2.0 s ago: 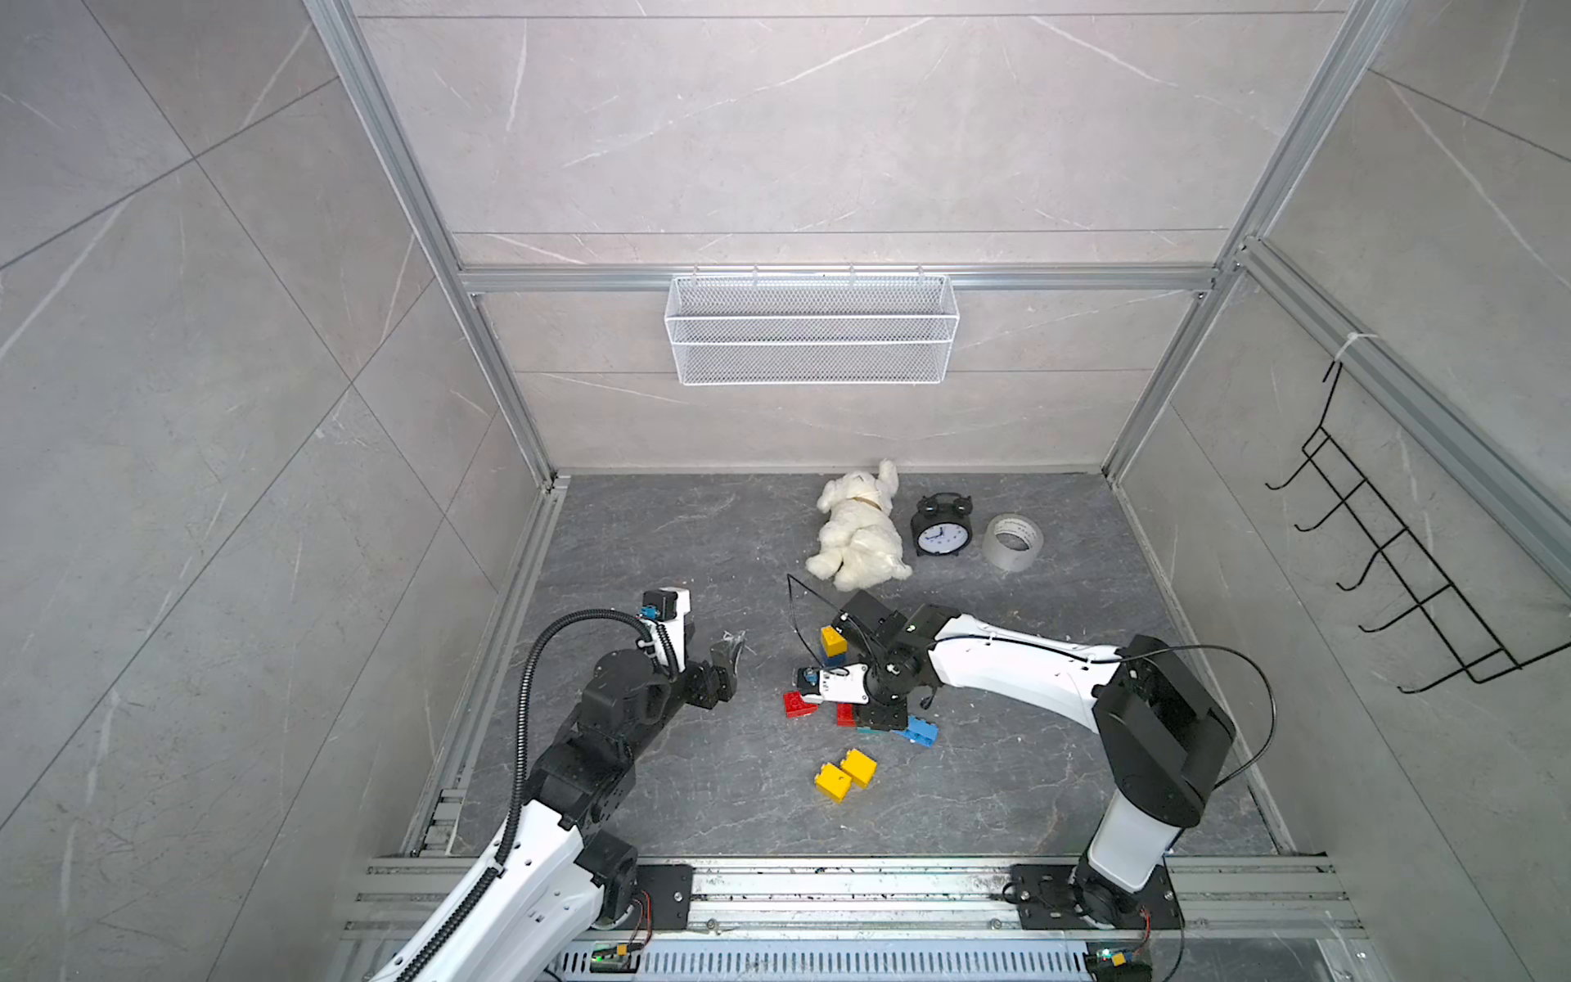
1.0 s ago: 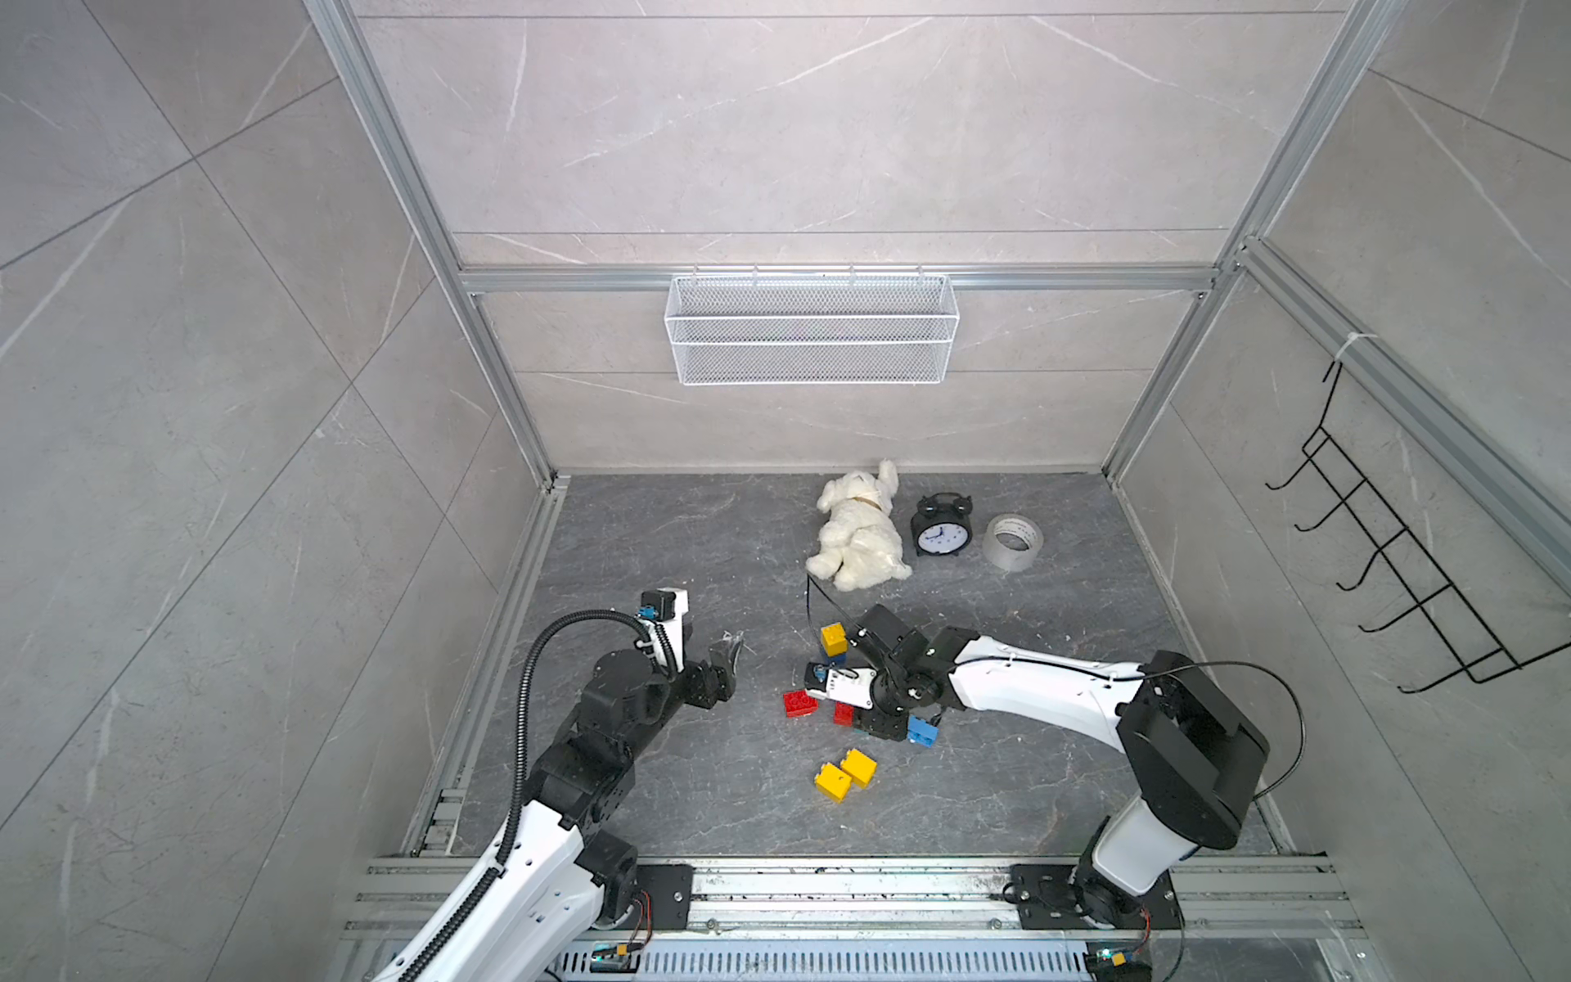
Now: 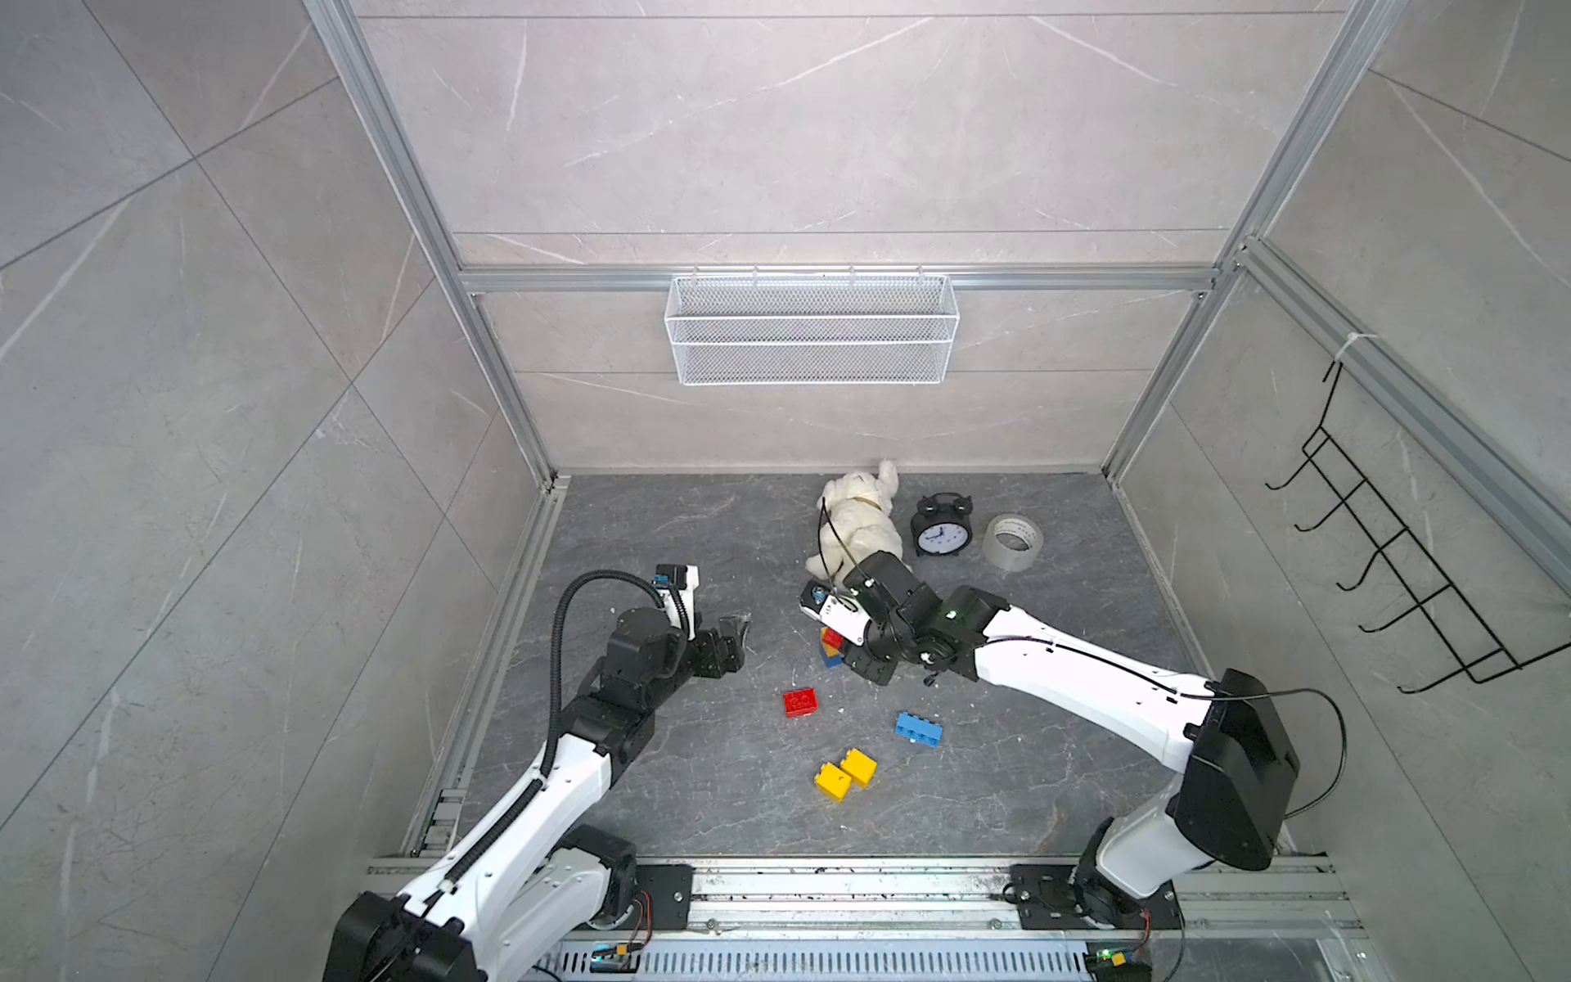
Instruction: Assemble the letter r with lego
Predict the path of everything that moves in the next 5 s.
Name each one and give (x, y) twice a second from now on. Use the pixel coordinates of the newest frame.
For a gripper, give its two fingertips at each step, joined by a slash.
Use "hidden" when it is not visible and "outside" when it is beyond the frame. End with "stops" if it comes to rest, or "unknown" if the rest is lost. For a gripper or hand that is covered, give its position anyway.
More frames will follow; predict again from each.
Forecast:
long red lego brick: (837, 638) (849, 603) (876, 631) (872, 640) (862, 652) (861, 664) (866, 637) (851, 633) (836, 629) stops
teal lego brick: hidden hidden (896, 653) (891, 662) (883, 673) (881, 684) (884, 662) (873, 655) (860, 649) stops
robot's left gripper: (703, 615)/(749, 618) (731, 608)/(769, 609) (746, 615)/(778, 614) (751, 617)/(780, 614) (751, 619)/(780, 615) (751, 621)/(780, 617) (767, 611)/(792, 608) (785, 630)/(810, 626) stops
robot's right gripper: (845, 649)/(853, 632) (851, 609)/(860, 594) (882, 641)/(888, 626) (876, 641)/(882, 627) (863, 664)/(870, 650) (866, 677)/(874, 662) (864, 645)/(871, 629) (851, 641)/(856, 626) stops

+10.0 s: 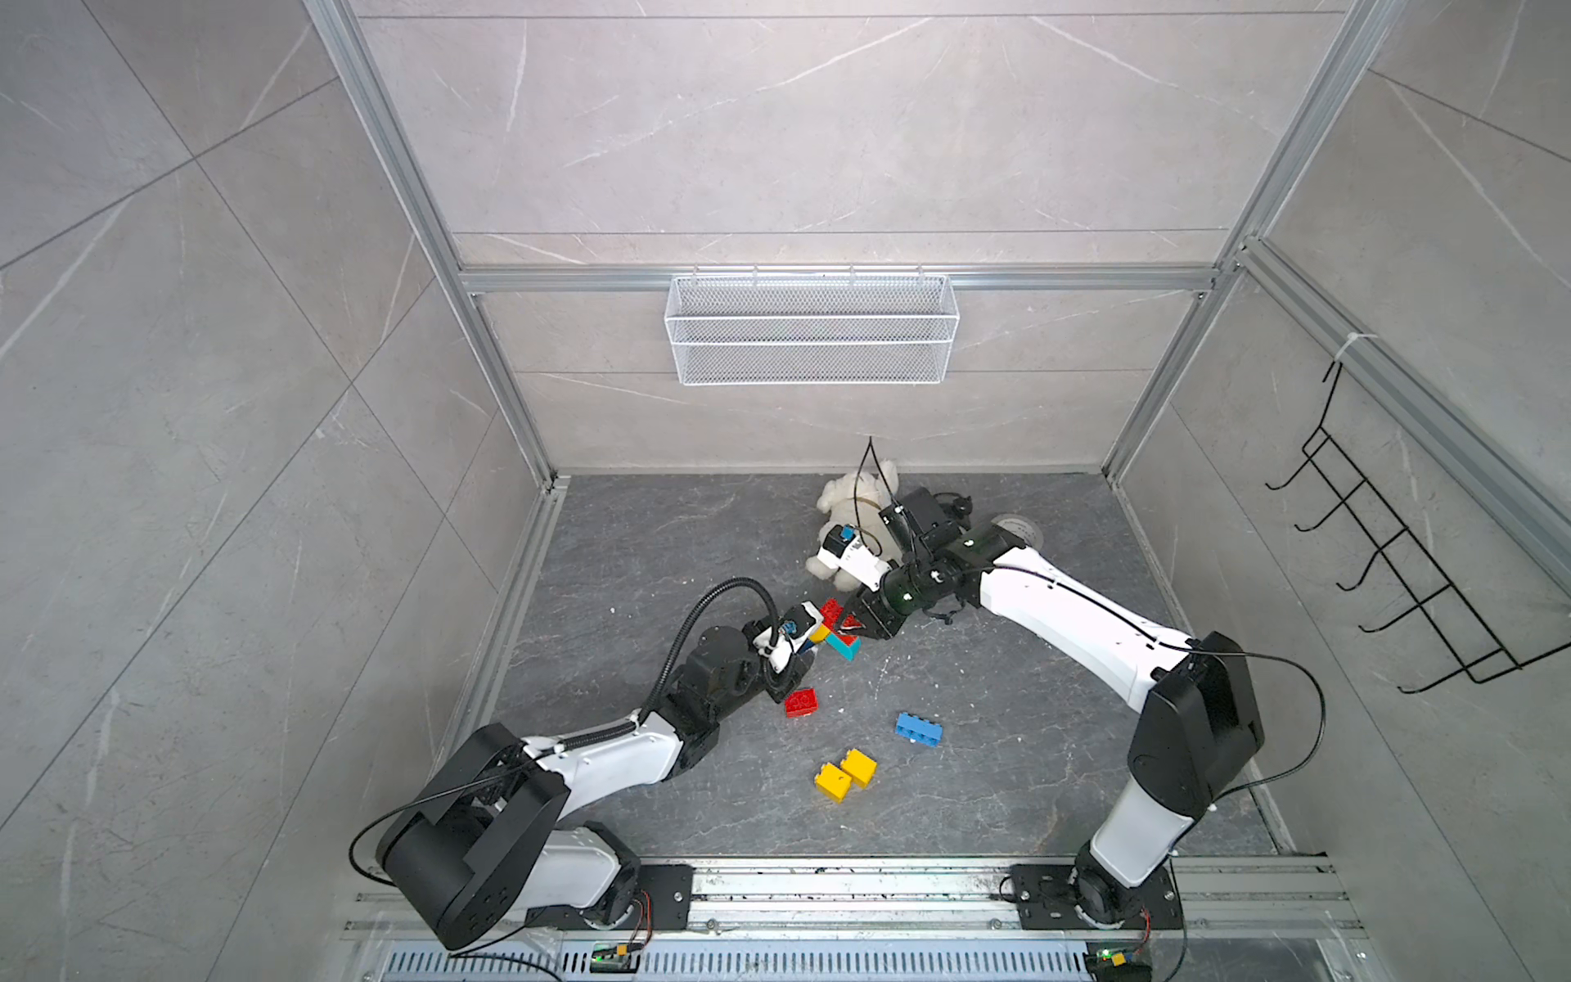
yellow lego brick: (859, 766) (859, 766) (859, 766) (859, 766) (859, 766) (859, 766) (859, 766) (859, 766) hidden (852, 708) (854, 670)
robot's left gripper: (802, 620)/(822, 644) (806, 621)/(822, 640) (806, 621)/(820, 638) (811, 630)/(824, 645) (785, 617)/(800, 626) (786, 613)/(812, 626) (748, 575)/(802, 598) (719, 578)/(776, 596) (710, 583)/(767, 596) (715, 596)/(752, 593) (801, 635)/(826, 648)
robot's right gripper: (837, 627)/(845, 616) (836, 628)/(844, 617) (832, 627)/(843, 614) (845, 611)/(868, 585) (865, 604)/(893, 579) (873, 630)/(900, 605) (851, 717)/(867, 690) (861, 781)/(876, 759) (854, 776)/(865, 760) (856, 713)/(866, 695) (860, 679)/(870, 660)

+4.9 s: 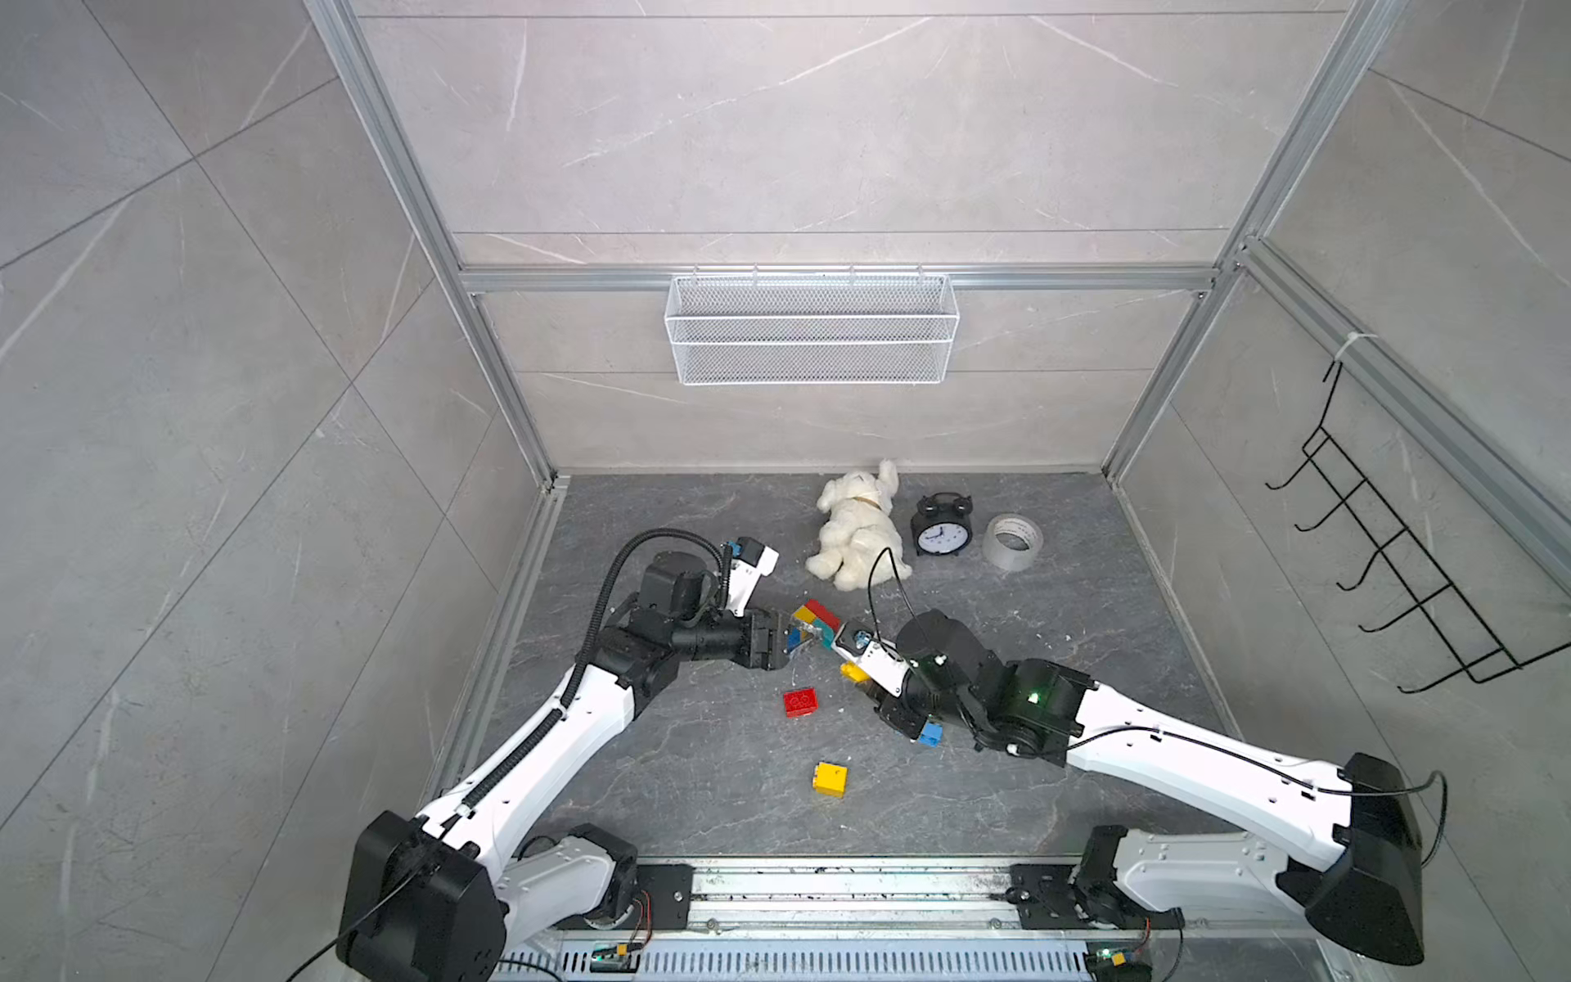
robot's left gripper: (791, 626)/(818, 637) (821, 656)/(841, 668) (844, 661)/(858, 670) (845, 662)/(854, 667) (846, 659)/(856, 665) (836, 665)/(851, 671) (849, 671)/(865, 678) (842, 674)/(873, 687) (783, 634)/(835, 642) (707, 629)/(754, 617) (713, 655)/(751, 639)
robot's right gripper: (860, 683)/(870, 664) (851, 680)/(860, 661) (848, 682)/(857, 663) (847, 674)/(856, 654) (846, 675)/(867, 634) (915, 617)/(937, 597) (947, 594)/(947, 594) (921, 647)/(941, 629) (873, 719)/(891, 692) (829, 790)/(843, 757) (819, 797)/(832, 766)

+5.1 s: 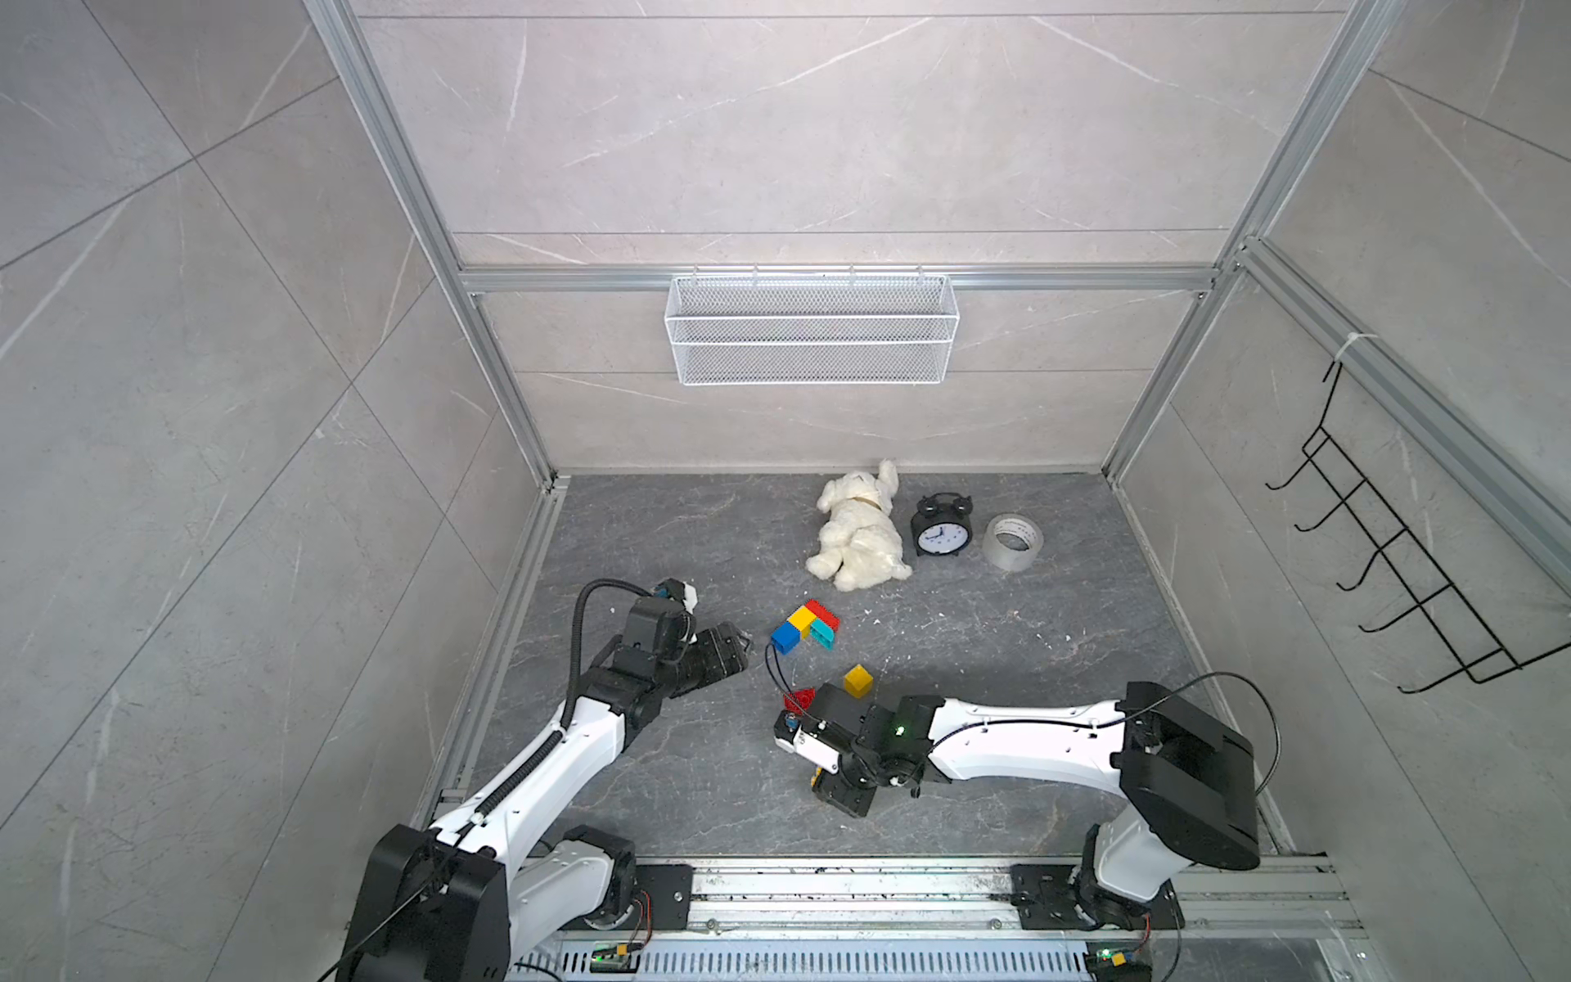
yellow lego brick: (827, 778) (827, 768) (840, 695) (840, 686) (840, 677) (840, 669) (849, 652) hidden hidden hidden hidden
robot's left gripper: (715, 657)/(753, 641) (732, 668)/(764, 654) (793, 651)/(810, 643) (829, 678)/(842, 674) (850, 687)/(860, 685) (852, 681)/(860, 681) (827, 651)/(843, 655) (846, 656)/(862, 666) (851, 663)/(867, 673) stops
robot's right gripper: (821, 798)/(833, 767) (828, 780)/(836, 761) (842, 706)/(852, 686) (848, 683)/(858, 663) (849, 684)/(859, 664) (851, 685)/(865, 659) (917, 638)/(950, 613) (936, 609)/(975, 595) stops

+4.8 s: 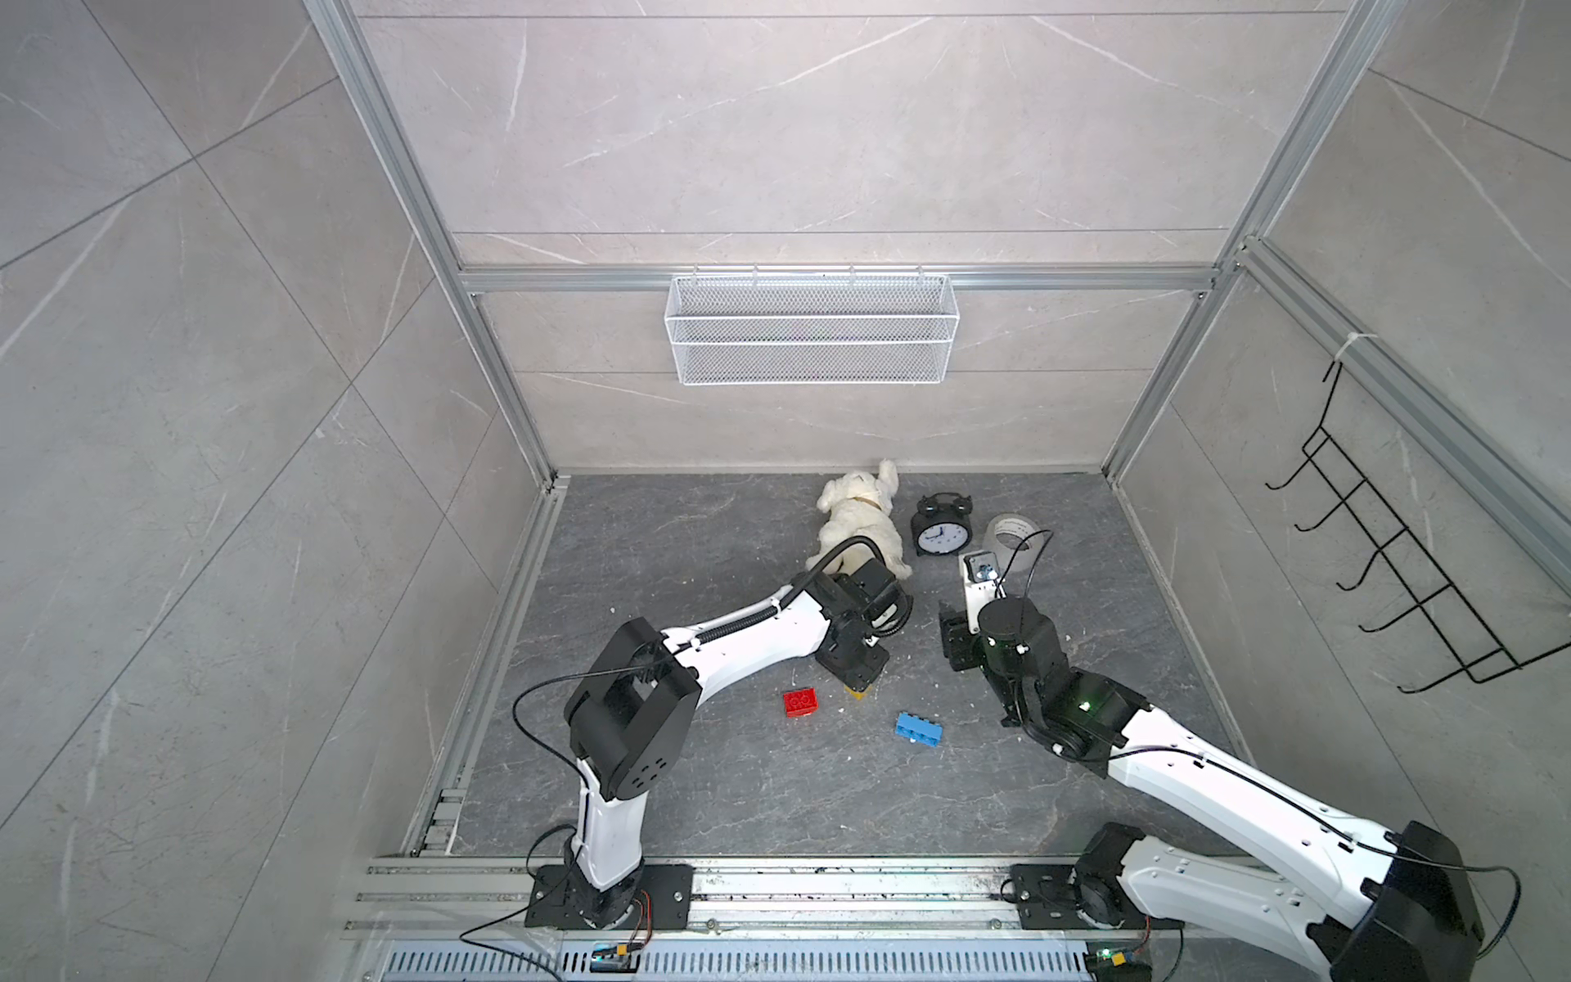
robot's left gripper: (854, 666)/(869, 678) (850, 669)/(865, 682) (850, 672)/(867, 683) (846, 671)/(862, 682) (847, 673)/(864, 684) (848, 676)/(865, 686) (848, 679)/(865, 688) (845, 676)/(880, 695) (825, 640)/(881, 666) (713, 594)/(773, 590) (688, 619)/(742, 606)
robot's right gripper: (941, 602)/(981, 592) (942, 604)/(982, 594) (942, 604)/(982, 594) (941, 606)/(980, 596) (940, 610)/(978, 599) (942, 613)/(980, 601) (938, 618)/(976, 606) (937, 618)/(975, 606) (941, 614)/(979, 602) (861, 703)/(884, 683) (790, 701)/(797, 695)

